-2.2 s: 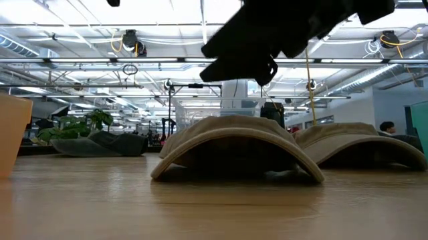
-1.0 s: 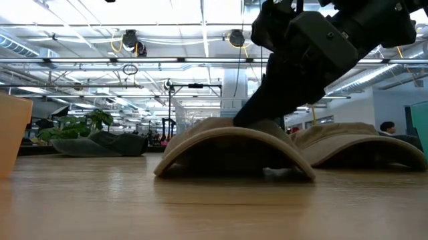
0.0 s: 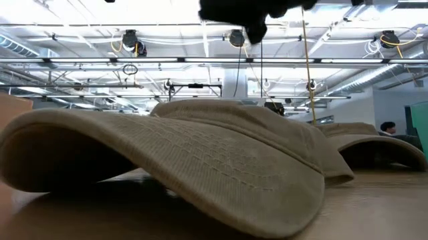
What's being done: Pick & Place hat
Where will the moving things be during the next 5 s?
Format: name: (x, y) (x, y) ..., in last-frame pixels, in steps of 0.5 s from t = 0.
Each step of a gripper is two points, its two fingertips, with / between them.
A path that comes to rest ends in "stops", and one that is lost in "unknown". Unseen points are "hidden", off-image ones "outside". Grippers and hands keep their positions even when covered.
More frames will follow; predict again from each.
tan baseball cap: (182, 159) (182, 159) (185, 158) (194, 149) (172, 124) (170, 99) (168, 75) (169, 71) (170, 74) (171, 78) (184, 66)
robot's right gripper: (200, 5)/(200, 11) (186, 27)/(186, 68) (199, 108)/(199, 126) (198, 124)/(198, 125) (184, 89)/(184, 89) (174, 47)/(174, 47) (174, 36)/(174, 36) (177, 47)/(177, 47) (177, 47)/(177, 47) (177, 53)/(177, 53) (174, 53)/(174, 53)

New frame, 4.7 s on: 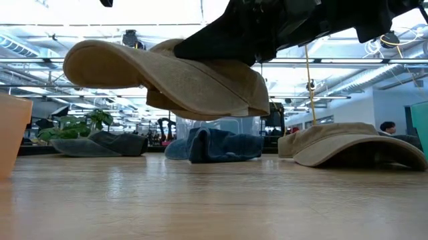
tan baseball cap: (172, 80) (191, 57) (221, 57) (217, 63) (218, 78) (219, 93) (229, 91) (235, 91) (234, 104) (235, 122) (235, 125)
robot's left gripper: outside outside outside outside outside outside (158, 1)/outside outside stops
robot's right gripper: (177, 53)/(177, 53) (177, 36)/(177, 36) (213, 43)/(213, 43) (221, 55)/(221, 55) (225, 72)/(225, 72) (220, 89)/(220, 89) (231, 74)/(231, 74) (234, 79)/(234, 79) (233, 86)/(233, 83) (228, 75)/(229, 71) (241, 79)/(244, 80)

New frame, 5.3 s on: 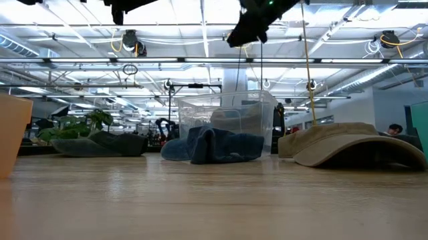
tan baseball cap: (235, 125) (235, 125) (235, 125) (234, 125) (237, 124) (245, 123) (253, 122) (250, 122) (241, 121) (233, 122) (233, 127)
clear plastic bin: (226, 124) (226, 124) (226, 124) (225, 123) (228, 123) (237, 123) (246, 122) (244, 122) (233, 123) (225, 124) (228, 125)
robot's left gripper: outside outside outside outside outside outside outside outside (162, 1)/outside (163, 7)/(163, 1) (163, 7)/(163, 1)
robot's right gripper: (228, 44)/(230, 47) (230, 100)/(232, 102) (236, 114)/(237, 116) (231, 124)/(232, 125) (231, 124)/(231, 124) (226, 103)/(226, 103) (245, 82)/(246, 83) (276, 101)/(280, 100) (273, 113)/(274, 111) (244, 98)/(245, 96) (230, 68)/(234, 60)

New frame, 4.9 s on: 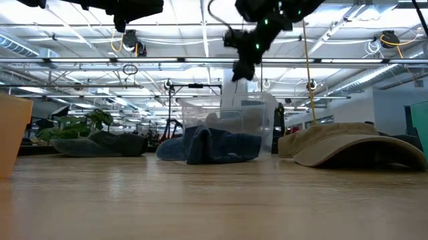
robot's left gripper: (163, 7)/(163, 1) (163, 7)/(163, 1) (169, 0)/outside (208, 32)/(209, 28) outside (185, 6)/(184, 2) (184, 14)/(185, 11) (186, 25)/(187, 23) (213, 40)/(214, 38) (225, 51)/(232, 49) (214, 88)/(216, 90)
robot's right gripper: (233, 80)/(236, 73) (232, 46)/(236, 49) (253, 61)/(255, 67) (247, 46)/(250, 47) (237, 77)/(241, 77) (240, 111)/(246, 110) (245, 107)/(246, 107) (245, 80)/(245, 80) (274, 52)/(274, 53) (293, 16)/(293, 18) (296, 12)/(296, 13)

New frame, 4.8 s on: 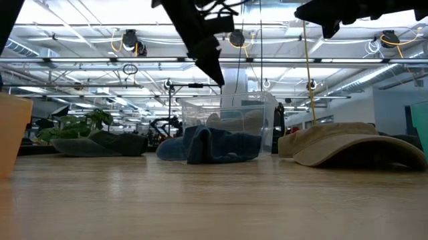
tan baseball cap: (233, 129) (224, 130) (214, 131) (209, 131) stops
clear plastic bin: (228, 125) (221, 125) (214, 125) stops
robot's left gripper: (219, 79)/(221, 83) (210, 100)/(211, 102) (203, 105)/(206, 106) (198, 103)/(200, 105) (205, 103)/(207, 104) (203, 103)/(210, 107) (203, 67)/(213, 64) (216, 37)/(223, 33) outside outside outside
robot's right gripper: (296, 12)/(295, 13) (297, 14)/(296, 16) (297, 16)/(296, 17) (297, 16)/(296, 17) (297, 17)/(296, 18) (297, 17)/(296, 18) (297, 18)/(297, 19) (298, 26)/(297, 27) (299, 45)/(299, 46) (272, 63)/(272, 64) (203, 74)/(208, 82)

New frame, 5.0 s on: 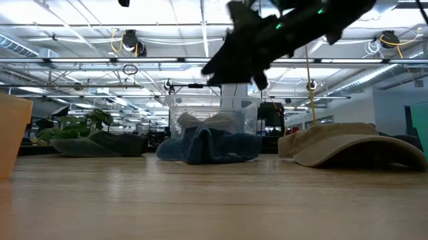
blue denim baseball cap: (210, 145) (210, 146) (209, 146) (203, 147) (216, 150) (227, 151) (227, 152) (235, 154) (271, 153) (307, 151) (321, 151)
robot's right gripper: (203, 74)/(208, 82) (185, 116)/(194, 121) (188, 125)/(193, 127) (192, 131)/(192, 131) (255, 76)/(255, 77) (217, 1)/(217, 18) (229, 86)/(229, 105) (231, 114)/(231, 118) (269, 99)/(269, 99) (280, 35)/(279, 35) (294, 54)/(285, 66)

